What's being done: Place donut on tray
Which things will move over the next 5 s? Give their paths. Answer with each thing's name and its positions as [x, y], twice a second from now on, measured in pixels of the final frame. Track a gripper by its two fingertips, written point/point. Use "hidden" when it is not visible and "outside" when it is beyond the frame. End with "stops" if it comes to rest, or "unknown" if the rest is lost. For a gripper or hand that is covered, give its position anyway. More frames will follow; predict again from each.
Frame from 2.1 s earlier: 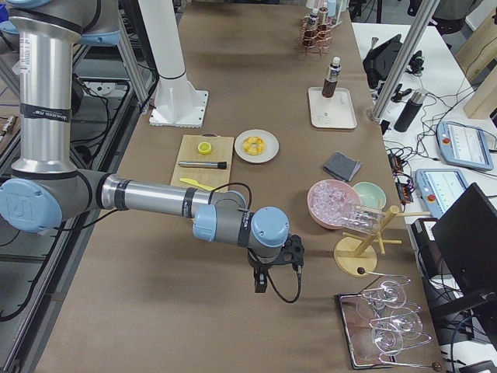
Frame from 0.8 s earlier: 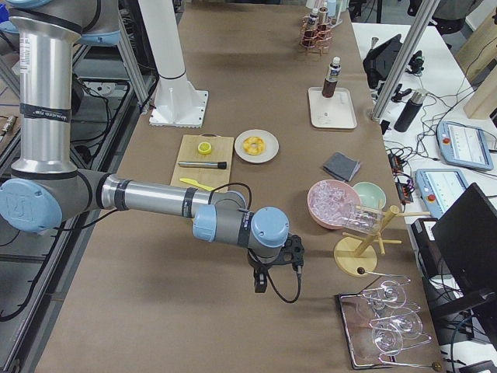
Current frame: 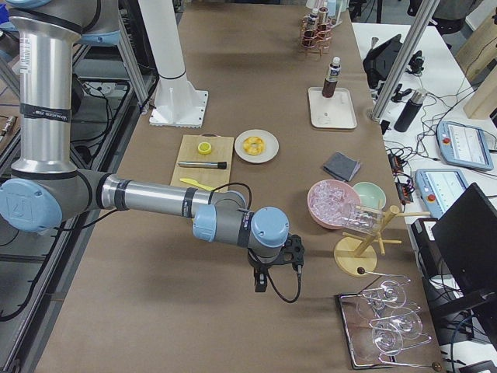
black robot gripper: [260, 292]/[261, 287] [260, 292]/[261, 287] [261, 288]/[262, 282] [266, 264]/[266, 259] [270, 240]/[270, 234] [266, 211]/[267, 206] [263, 182]/[263, 177] [259, 170]/[259, 165] [256, 172]/[257, 167] [256, 171]/[257, 165] [260, 165]/[261, 160]

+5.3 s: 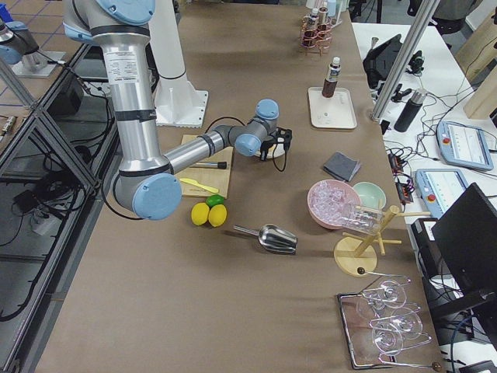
round white plate: [265, 143] [287, 131] [309, 119] [328, 108] [331, 107] stops
black robot gripper: [262, 161]/[263, 156] [279, 146]/[281, 142] [296, 131]/[298, 127] [311, 118]/[313, 114] [312, 113]/[314, 109] [312, 113]/[314, 109] [308, 121]/[308, 117] [304, 129]/[303, 125] [296, 155]/[295, 151] [284, 203]/[283, 198] [275, 239]/[276, 233]

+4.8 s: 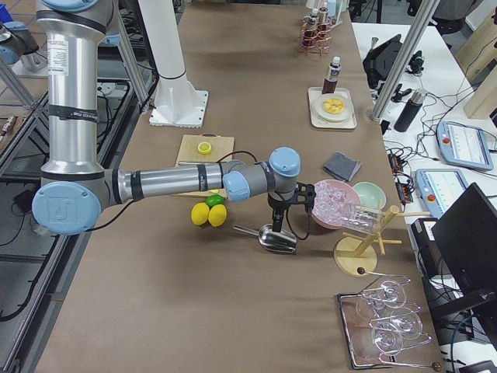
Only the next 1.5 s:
black robot gripper: [276, 232]/[276, 227] [274, 249]/[274, 243] [271, 265]/[272, 260] [269, 280]/[269, 274]

